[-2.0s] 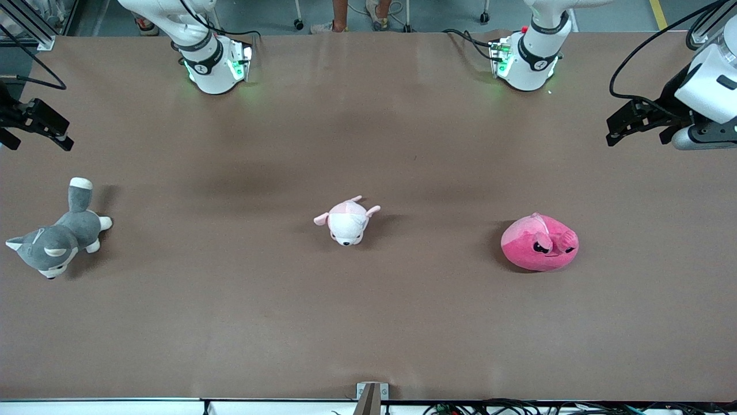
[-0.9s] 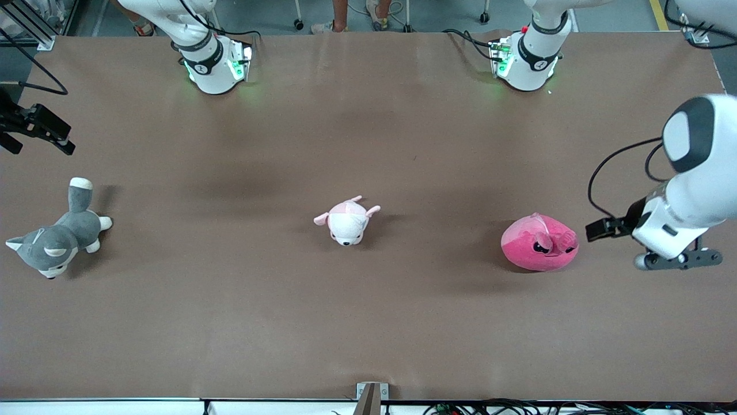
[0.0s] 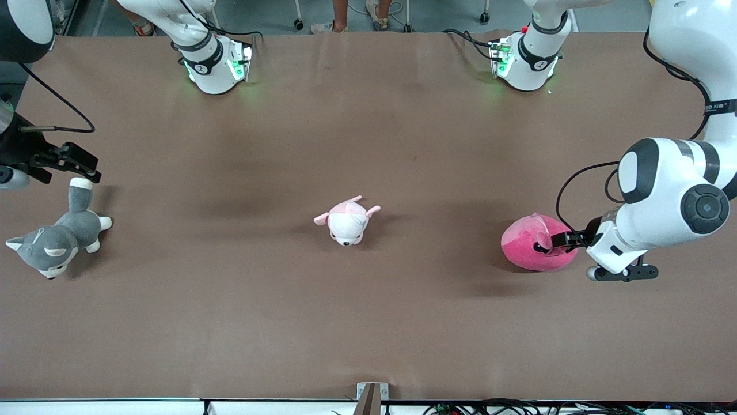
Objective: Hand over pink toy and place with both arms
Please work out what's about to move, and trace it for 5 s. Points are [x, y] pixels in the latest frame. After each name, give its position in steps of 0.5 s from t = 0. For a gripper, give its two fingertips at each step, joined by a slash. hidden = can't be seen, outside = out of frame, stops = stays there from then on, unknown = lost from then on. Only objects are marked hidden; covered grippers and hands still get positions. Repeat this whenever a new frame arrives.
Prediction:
round pink plush toy: [539, 242] [539, 242] [516, 241] [490, 240] [462, 238] [363, 208] [322, 197] [306, 194] stops
robot's left gripper: [556, 245]/[589, 243] [558, 243]/[580, 241] [567, 243]/[570, 243] [544, 250]/[547, 251] [464, 221]/[468, 221] [373, 186]/[377, 186] [315, 171]/[318, 171] [300, 170]/[303, 170] stops
robot's right gripper: [51, 179]/[96, 179] [76, 175]/[118, 173] [114, 168]/[142, 164] [141, 160]/[162, 152] [167, 151]/[186, 140] [193, 142]/[209, 128] [238, 154]/[254, 141] [256, 167]/[273, 156] [256, 170]/[274, 160] [259, 179]/[277, 171] [262, 179]/[280, 172]

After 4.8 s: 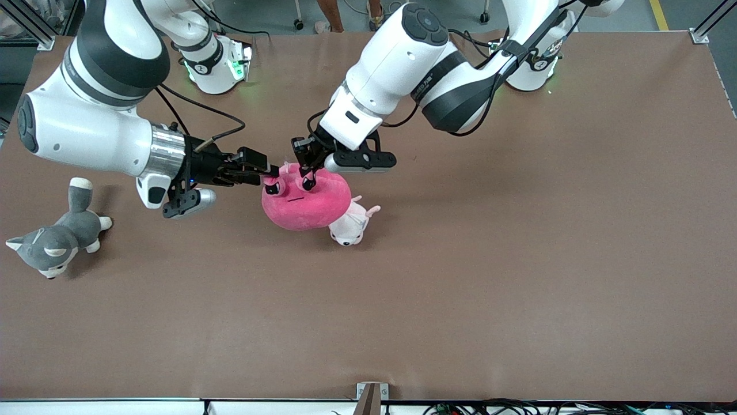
round pink plush toy: [306, 197] [295, 199] [284, 202] [284, 203] [241, 214] [196, 236] [190, 245] [193, 242] stops
robot's left gripper: [302, 173]/[305, 173] [303, 174]/[306, 174] [303, 176]/[308, 176] [317, 195]/[350, 192] [439, 221]/[480, 212] [574, 225]/[617, 214] [612, 188]/[664, 183] [623, 146]/[676, 140] [637, 133]/[688, 128] [632, 133]/[683, 130] [631, 134]/[682, 130]
robot's right gripper: [260, 180]/[278, 172] [268, 178]/[280, 173] [273, 177]/[276, 175] [272, 178]/[274, 176] [212, 191]/[214, 190] [172, 219]/[174, 218] [161, 227]/[162, 225] [166, 225]/[166, 224] [165, 226]/[165, 225] [167, 225]/[168, 224] [169, 221]/[169, 220]

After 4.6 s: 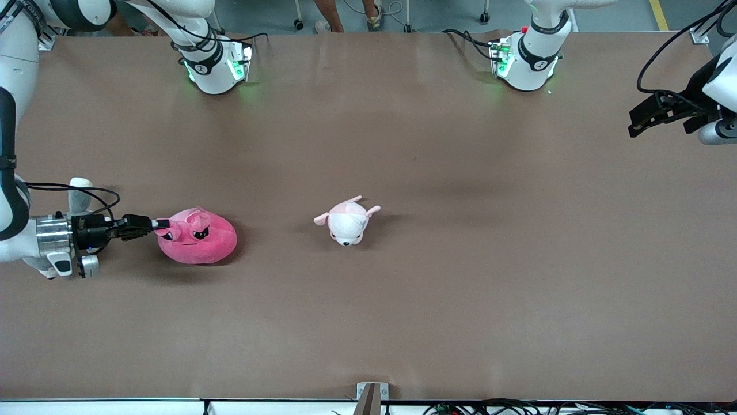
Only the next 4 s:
robot's left gripper: [632, 134]/[683, 130] [631, 134]/[682, 131] [627, 139]/[677, 136] [623, 139]/[672, 137] [622, 145]/[671, 143] [623, 145]/[672, 143] [624, 141]/[674, 139] [620, 140]/[669, 138] [603, 135]/[653, 136]
robot's right gripper: [168, 224]/[168, 223] [169, 222]/[170, 220] [145, 233]/[153, 223] [102, 233]/[120, 219] [72, 217]/[105, 209] [35, 214]/[79, 209] outside/[46, 210] outside/[47, 186] [10, 163]/[59, 165]

